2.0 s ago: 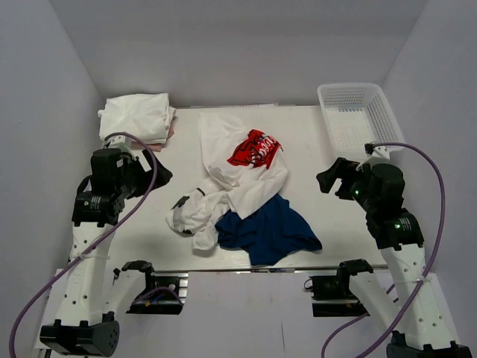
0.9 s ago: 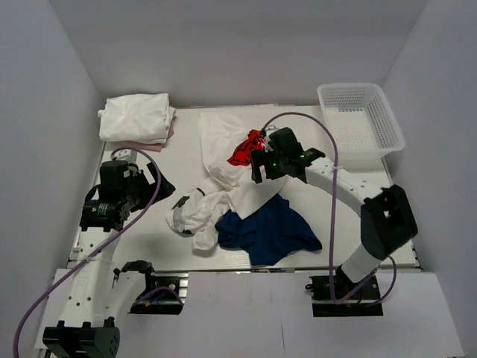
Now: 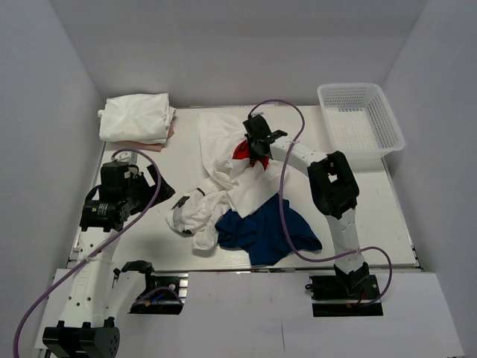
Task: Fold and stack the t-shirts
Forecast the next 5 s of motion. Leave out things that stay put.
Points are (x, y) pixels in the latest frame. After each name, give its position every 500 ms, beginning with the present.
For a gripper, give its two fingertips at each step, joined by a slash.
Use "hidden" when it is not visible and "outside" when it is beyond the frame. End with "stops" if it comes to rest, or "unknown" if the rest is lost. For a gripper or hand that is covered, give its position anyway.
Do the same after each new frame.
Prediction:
white t-shirt with red print: (242, 160) (264, 113) (297, 115) (329, 119) (360, 122) stops
white t-shirt with dark trim: (210, 205) (210, 205) (210, 205) (210, 205) (210, 205) (210, 205) (210, 205) (215, 198) (283, 137) (350, 76) (360, 94)
robot's left gripper: (151, 201)/(173, 190) (151, 198)/(173, 187) (153, 195)/(175, 185) (156, 197)/(178, 186) (159, 204)/(180, 192) (149, 202)/(171, 190) (141, 206)/(164, 193) (138, 209)/(162, 196) (142, 207)/(165, 194) (151, 205)/(173, 193) (157, 199)/(179, 187)
robot's right gripper: (256, 155)/(256, 155) (292, 65)/(292, 65) (385, 18)/(385, 18) (379, 76)/(379, 76) (338, 96)/(362, 97) (231, 178)/(247, 163) (198, 211)/(211, 193) (201, 190)/(202, 189) (255, 93)/(257, 93) (372, 16)/(374, 16) (399, 54)/(401, 55)

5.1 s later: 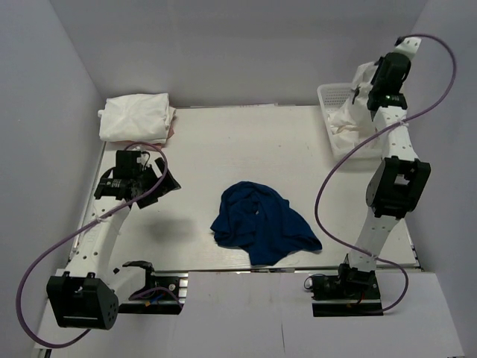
white t-shirt with dark trim: (362, 99) (359, 114) stops
blue Mickey Mouse t-shirt: (263, 224) (263, 224) (263, 224) (263, 224) (263, 224) (261, 222) (261, 201) (262, 168) (253, 152) (252, 177) (253, 176)
robot's left gripper: (159, 198)/(179, 186) (164, 197)/(184, 185) (186, 202)/(204, 192) (206, 226)/(223, 222) (222, 222)/(222, 222) (212, 209)/(212, 209) (201, 177)/(201, 177) (182, 117)/(182, 117) (112, 99)/(112, 99) (138, 91)/(138, 91) (195, 123)/(195, 123)
robot's right gripper: (387, 73)/(389, 73) (350, 125)/(355, 127) (344, 95)/(368, 106) (299, 192)/(322, 197) (284, 228)/(306, 227) (297, 224)/(297, 224) (312, 177)/(312, 177) (351, 115)/(351, 115) (413, 79)/(413, 79) (405, 61)/(405, 61) (307, 96)/(307, 96)

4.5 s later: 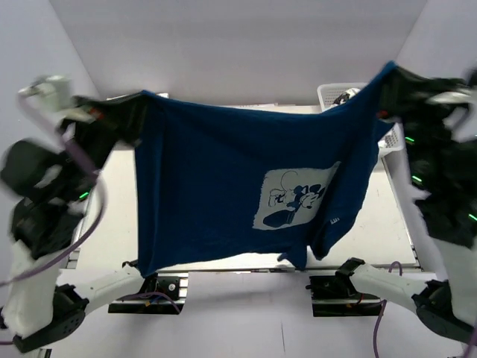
blue Mickey Mouse t-shirt: (252, 179) (253, 176) (254, 173) (253, 169) (253, 169) (253, 172) (252, 181) (252, 181) (251, 181) (252, 181) (255, 182)
robot's left gripper: (150, 89)/(150, 89) (193, 125)/(193, 125) (187, 106)/(204, 101) (187, 98)/(207, 93) (205, 157)/(224, 153) (200, 186)/(219, 180) (178, 207)/(199, 198) (189, 167)/(210, 160) (179, 167)/(200, 161) (147, 170)/(167, 162) (140, 171)/(160, 161)
robot's right gripper: (386, 62)/(386, 62) (307, 96)/(307, 96) (292, 86)/(294, 85) (275, 89)/(297, 86) (282, 164)/(303, 165) (286, 191)/(306, 196) (305, 208)/(326, 217) (295, 154)/(315, 160) (293, 177)/(313, 183) (300, 178)/(321, 186) (301, 176)/(322, 182)

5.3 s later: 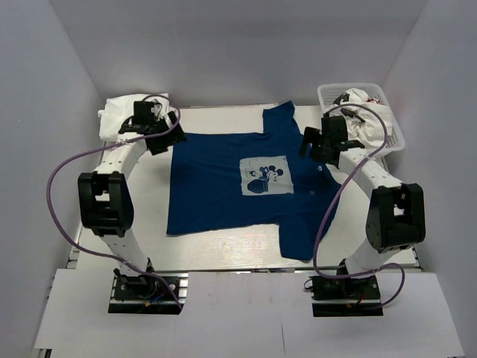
robot's left gripper: (168, 149)/(187, 139) (187, 154)/(204, 146) (184, 154)/(202, 147) (184, 154)/(202, 147) (177, 158)/(196, 151) (178, 158)/(197, 152) (179, 158)/(198, 152) (182, 141)/(201, 135) (194, 165)/(214, 159) (193, 166)/(213, 160) (230, 184)/(249, 182)
robot's right gripper: (301, 154)/(322, 159) (290, 131)/(310, 132) (306, 148)/(307, 147) (309, 143)/(315, 141) (291, 145)/(312, 141) (284, 155)/(304, 154) (291, 143)/(310, 146) (283, 140)/(303, 140) (297, 196)/(318, 200) (285, 226)/(305, 231) (294, 146)/(317, 150)

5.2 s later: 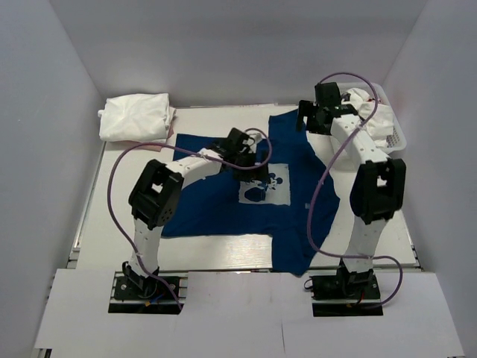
robot's left gripper: (251, 181)/(270, 182) (277, 195)/(293, 201) (263, 199)/(280, 206) (265, 198)/(281, 204) (251, 164)/(271, 167) (227, 164)/(246, 162) (224, 164)/(243, 161) stops
robot's right gripper: (298, 130)/(320, 133) (300, 157)/(320, 152) (307, 158)/(327, 153) (298, 152)/(316, 149) (292, 154)/(311, 154) (297, 171)/(316, 174) (303, 165)/(322, 172) (305, 165)/(324, 168) (297, 149)/(317, 145) (286, 144)/(305, 142) (277, 143)/(296, 141)

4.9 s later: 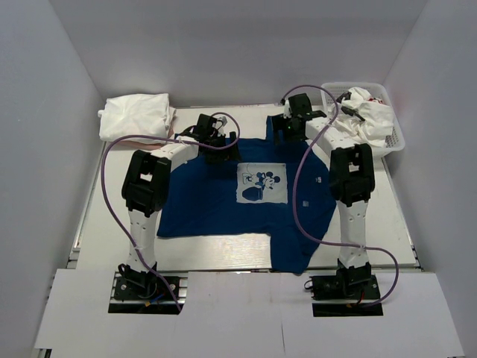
blue Mickey Mouse t-shirt: (251, 189) (252, 188) (256, 179) stops
robot's left gripper: (223, 163)/(241, 161) (223, 163)/(241, 161) (225, 155)/(243, 153) (217, 142)/(237, 140) (164, 216)/(186, 203) (159, 233)/(175, 217) (169, 227)/(169, 227) (166, 229)/(166, 229) (165, 227)/(165, 227) (159, 229)/(170, 217) (166, 221)/(166, 221)
robot's right gripper: (276, 143)/(295, 140) (284, 145)/(304, 143) (287, 134)/(306, 134) (282, 124)/(303, 119) (291, 205)/(314, 206) (295, 244)/(319, 246) (291, 254)/(312, 255) (299, 261)/(299, 261) (296, 248)/(296, 248) (293, 244)/(293, 244) (292, 243)/(292, 243)

